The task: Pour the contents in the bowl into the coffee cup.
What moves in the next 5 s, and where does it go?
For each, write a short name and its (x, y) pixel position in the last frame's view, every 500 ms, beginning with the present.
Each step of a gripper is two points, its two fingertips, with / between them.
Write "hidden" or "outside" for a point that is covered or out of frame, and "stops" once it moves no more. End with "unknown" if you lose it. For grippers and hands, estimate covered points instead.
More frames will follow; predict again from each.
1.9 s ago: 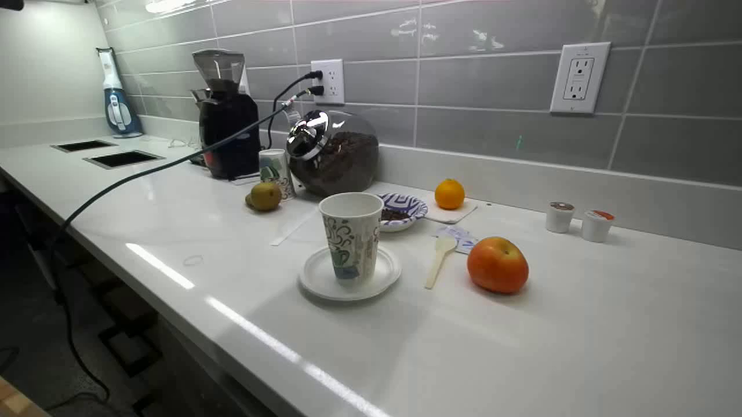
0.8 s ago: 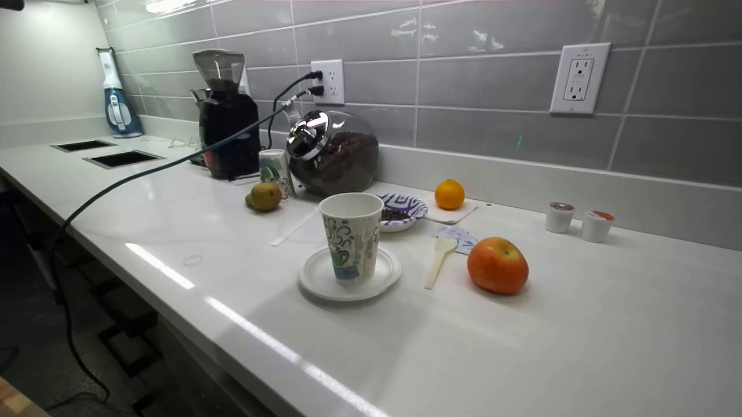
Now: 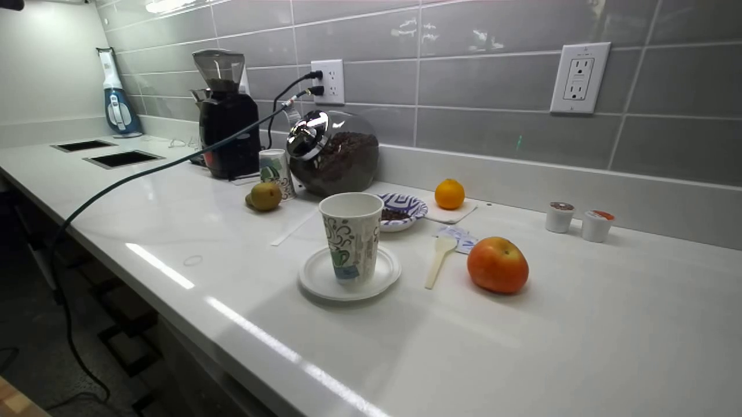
gripper: outside (316, 25)/(253, 1) (343, 34)/(287, 12) (368, 46)/(314, 29) (366, 90)/(315, 70) (368, 102)/(322, 72) (380, 115)/(336, 86) (404, 140)/(362, 113) (414, 173)/(376, 149) (433, 195)/(394, 172) (433, 208)/(395, 186)

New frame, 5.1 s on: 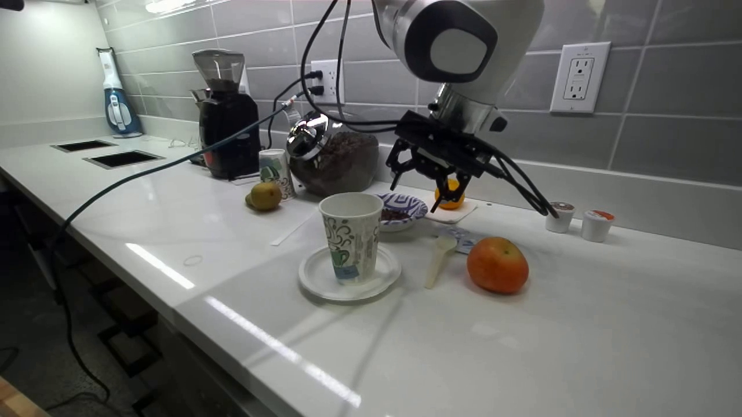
blue patterned paper bowl: (392, 211) (392, 211) (388, 211) (381, 211) (376, 211) (374, 210) (373, 202) (373, 185) (374, 166) (376, 144) (376, 134)
brown coffee beans: (391, 215) (391, 215) (388, 215) (382, 215) (377, 215) (375, 215) (374, 207) (375, 190) (377, 170) (380, 148) (381, 139)
gripper: (431, 209)/(394, 189) (425, 224)/(391, 204) (415, 227)/(394, 214) (406, 226)/(395, 219) (401, 226)/(395, 221) (399, 224)/(397, 222) (399, 216)/(397, 215) (406, 194)/(405, 193) (406, 180)/(405, 178) (417, 162)/(415, 160) (413, 147)/(412, 145)

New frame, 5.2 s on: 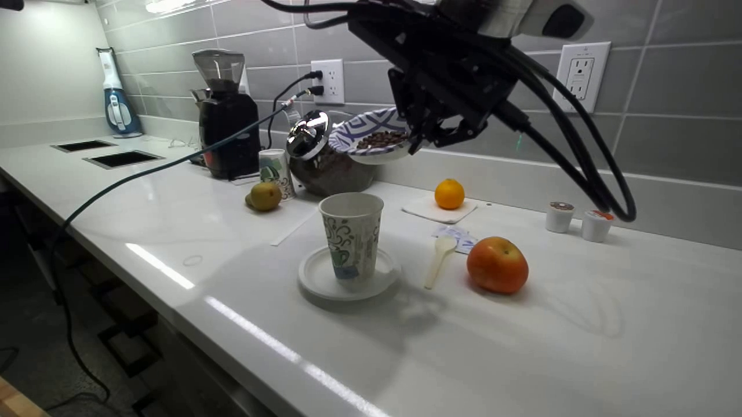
blue patterned paper bowl: (376, 136) (377, 144) (379, 144) (382, 145) (384, 149) (378, 151) (375, 148) (368, 146) stops
brown coffee beans: (380, 140) (381, 153) (384, 154) (384, 157) (386, 161) (380, 167) (376, 168) (370, 169) stops

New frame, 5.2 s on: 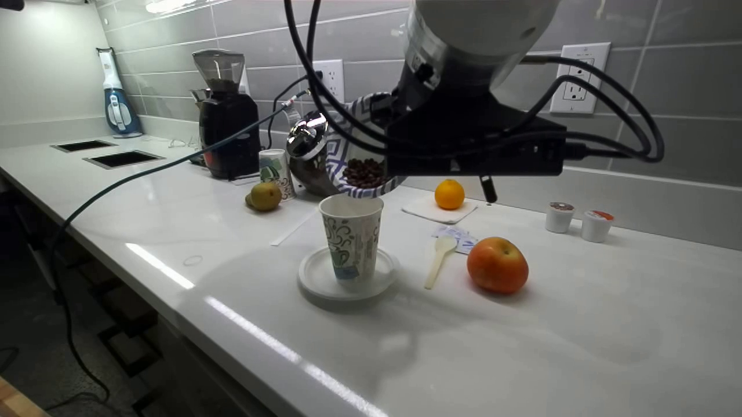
blue patterned paper bowl: (370, 146) (367, 143) (364, 140) (360, 136) (357, 135) (355, 135) (355, 134) (357, 132) stops
gripper: (413, 141)/(411, 141) (412, 139)/(410, 139) (405, 133)/(403, 133) (403, 124)/(401, 125) (400, 122)/(397, 123) (397, 122)/(395, 123) (396, 119)/(394, 120) (396, 115)/(394, 116) stops

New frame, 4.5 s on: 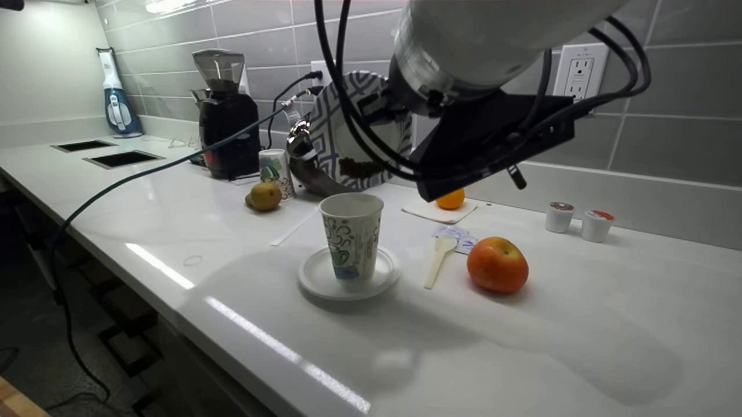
blue patterned paper bowl: (361, 131) (362, 129) (358, 102) (355, 91) (349, 80) (342, 66) (346, 70) (342, 78) (354, 71) (355, 66) (354, 114)
brown coffee beans: (362, 168) (364, 167) (361, 149) (356, 143) hidden hidden hidden hidden hidden hidden hidden
gripper: (399, 114)/(397, 114) (399, 111)/(397, 111) (397, 81)/(394, 82) (393, 71)/(391, 72) (389, 57)/(386, 58) (377, 32)/(375, 33) (383, 45)/(381, 46) (378, 67)/(376, 68) (398, 58)/(395, 58) (395, 64)/(393, 63) (393, 120)/(391, 119)

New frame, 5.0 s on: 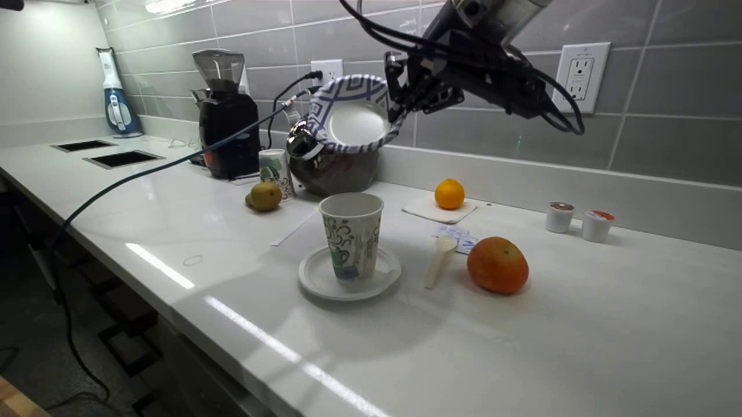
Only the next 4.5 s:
blue patterned paper bowl: (354, 114) (356, 132) (359, 148) (361, 163) (364, 178) (368, 202) (370, 211) stops
gripper: (393, 120)/(391, 119) (393, 139)/(391, 138) (391, 140)/(389, 139) (389, 152)/(387, 151) (392, 189)/(390, 188) (398, 208)/(396, 207) (411, 215)/(390, 202) (478, 195)/(430, 180) (512, 174)/(452, 166) (525, 114)/(445, 96)

